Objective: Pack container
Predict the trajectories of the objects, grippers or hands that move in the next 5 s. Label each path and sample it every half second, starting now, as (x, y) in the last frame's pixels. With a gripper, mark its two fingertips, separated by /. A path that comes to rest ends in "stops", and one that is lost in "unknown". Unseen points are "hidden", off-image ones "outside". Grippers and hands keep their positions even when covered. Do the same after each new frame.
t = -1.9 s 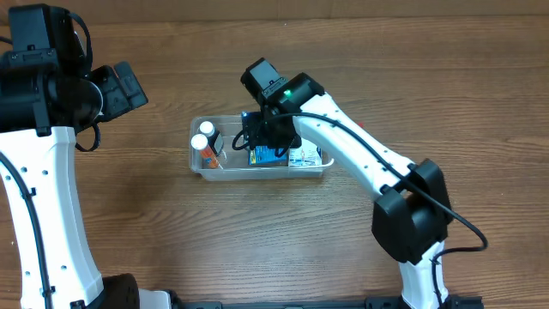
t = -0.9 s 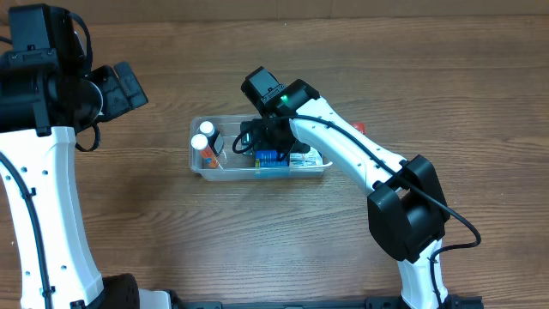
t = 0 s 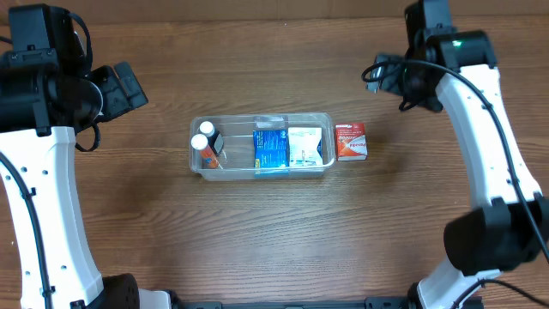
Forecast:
red Panadol box: (351, 142) (351, 142) (351, 142) (353, 142) (354, 142) (357, 132) (360, 121) (366, 88) (298, 120) (303, 144) (303, 146)
robot's right gripper: (374, 84)/(417, 97) (357, 124)/(396, 132) (339, 139)/(377, 143) (338, 147)/(375, 151) (337, 149)/(374, 153) (343, 149)/(369, 150) (345, 149)/(369, 151) (351, 97)/(379, 98) (288, 131)/(315, 127) (287, 153)/(315, 151) (286, 155)/(320, 153)

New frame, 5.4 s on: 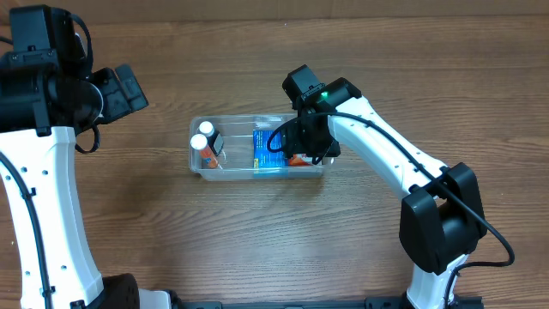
robot's left gripper: (87, 120)/(137, 96) (87, 120)/(137, 96) (87, 120)/(137, 96) (86, 122)/(137, 98) (86, 122)/(137, 98) (84, 122)/(136, 98) (108, 95)/(159, 86) (94, 110)/(153, 104) (96, 174)/(158, 169) (103, 193)/(162, 188) (103, 193)/(162, 187)
robot's right gripper: (288, 155)/(318, 153) (300, 150)/(300, 150) (295, 145)/(296, 145) (292, 154)/(292, 154) (297, 153)/(297, 153) (302, 73)/(349, 71) (356, 65)/(403, 73) (373, 80)/(423, 90) (391, 142)/(441, 149) (392, 156)/(442, 161) (391, 158)/(441, 162)

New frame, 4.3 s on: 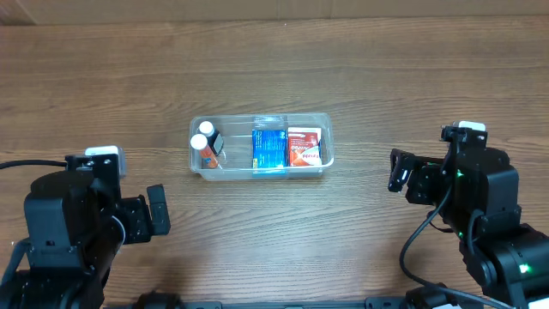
robot's left gripper: (102, 194)/(162, 189) (103, 193)/(162, 187) (103, 193)/(162, 188) (103, 193)/(163, 188) (103, 193)/(163, 188) (103, 193)/(163, 188) (103, 193)/(163, 188) (103, 193)/(163, 188) (103, 193)/(163, 188) (102, 211)/(160, 205) (119, 213)/(171, 208)
robot's right gripper: (393, 153)/(444, 158) (392, 157)/(442, 162) (380, 149)/(429, 146) (385, 174)/(430, 170) (387, 180)/(434, 173) (385, 174)/(435, 164) (382, 179)/(430, 169) stops

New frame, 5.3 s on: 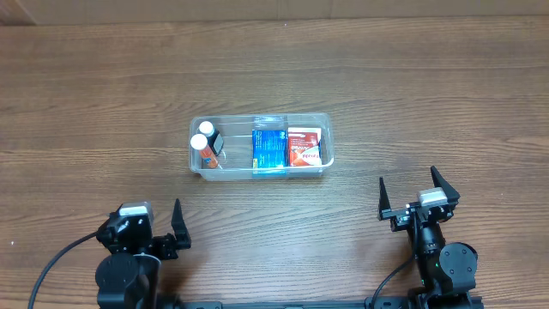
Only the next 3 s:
robot's left gripper: (126, 207)/(176, 203) (121, 174)/(174, 172) (143, 180)/(191, 184) stops

